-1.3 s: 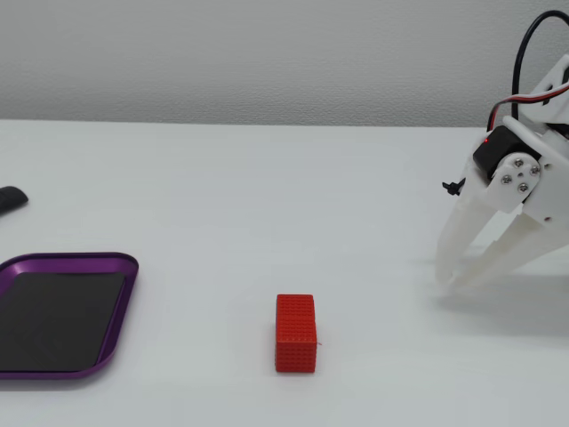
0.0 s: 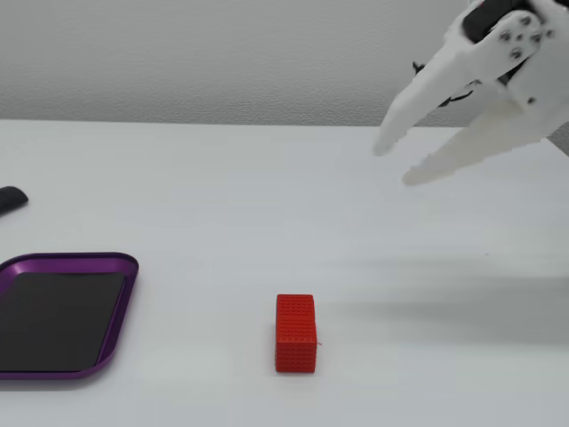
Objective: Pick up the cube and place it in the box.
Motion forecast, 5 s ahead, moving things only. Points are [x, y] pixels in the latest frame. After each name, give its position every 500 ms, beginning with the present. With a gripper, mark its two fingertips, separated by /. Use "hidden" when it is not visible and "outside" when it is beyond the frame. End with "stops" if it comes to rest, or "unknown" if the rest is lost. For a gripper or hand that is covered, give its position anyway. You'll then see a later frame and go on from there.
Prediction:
red block: [296, 333] [296, 333] [294, 333] [293, 333] [276, 321] [185, 260] [95, 199] [57, 213] [48, 240] [9, 317] [0, 334]
white robot gripper: [378, 153]/[405, 181] [282, 259]/[369, 275] [229, 312]/[333, 328] [236, 337]/[328, 348] [247, 342]/[319, 343] [155, 270]/[213, 286] [62, 199]/[108, 228] [24, 213]/[70, 242] [13, 241]/[63, 269] [6, 239]/[56, 266] [28, 227]/[96, 262]

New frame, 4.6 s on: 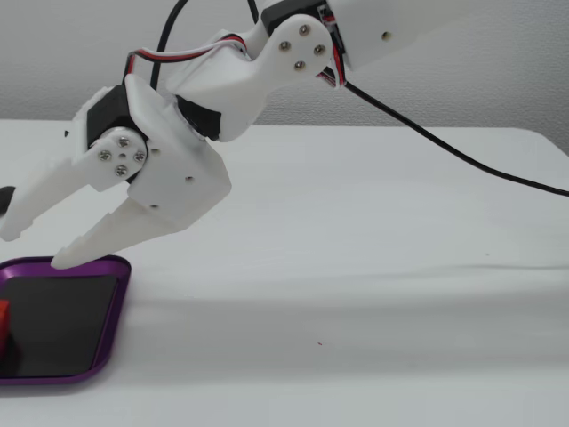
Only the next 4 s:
white robot gripper: [4, 238]/[54, 264] [53, 188]/[127, 233] [174, 54]/[270, 134] [289, 153]/[364, 219] [376, 231]/[425, 275] [418, 267]/[438, 285] [438, 279]/[446, 289] stops

